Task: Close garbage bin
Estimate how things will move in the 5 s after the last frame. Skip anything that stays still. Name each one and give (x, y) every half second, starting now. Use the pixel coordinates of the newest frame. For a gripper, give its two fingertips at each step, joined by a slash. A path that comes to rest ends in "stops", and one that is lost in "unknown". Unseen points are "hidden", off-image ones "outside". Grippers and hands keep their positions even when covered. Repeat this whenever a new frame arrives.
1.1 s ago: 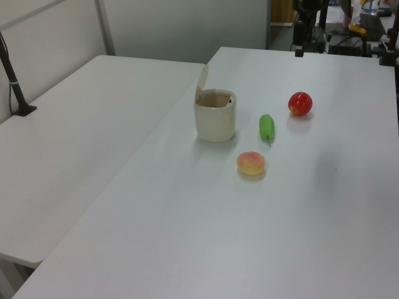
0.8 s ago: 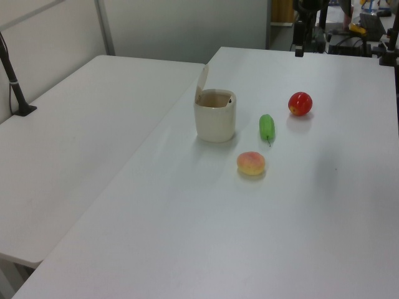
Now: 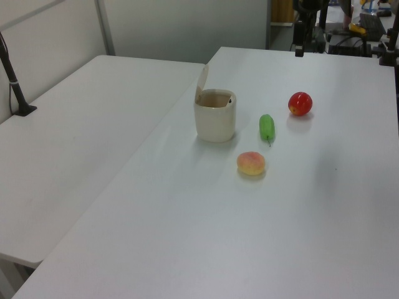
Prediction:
cream garbage bin lid: (202, 83) (202, 83) (202, 83) (202, 83) (202, 83) (202, 83) (202, 83) (202, 84) (206, 86) (213, 96) (214, 98)
gripper: (307, 42)/(299, 56) (307, 44)/(299, 57) (303, 53)/(302, 55) (300, 57)/(300, 57) (256, 61)/(256, 61) (223, 59)/(223, 59) (204, 54)/(204, 54) (199, 63)/(199, 63) (208, 75)/(208, 75) (225, 90)/(224, 90) (227, 96)/(227, 97)

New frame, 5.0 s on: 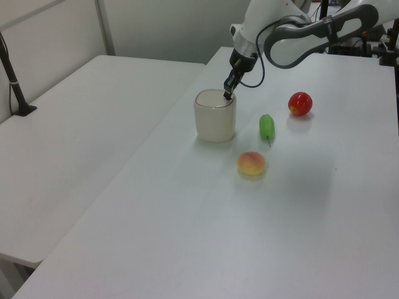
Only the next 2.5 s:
gripper: (227, 96)/(227, 97) (227, 97)/(227, 97) (237, 88)/(236, 88) (277, 70)/(277, 70) (301, 58)/(300, 59) (306, 48)/(298, 60)

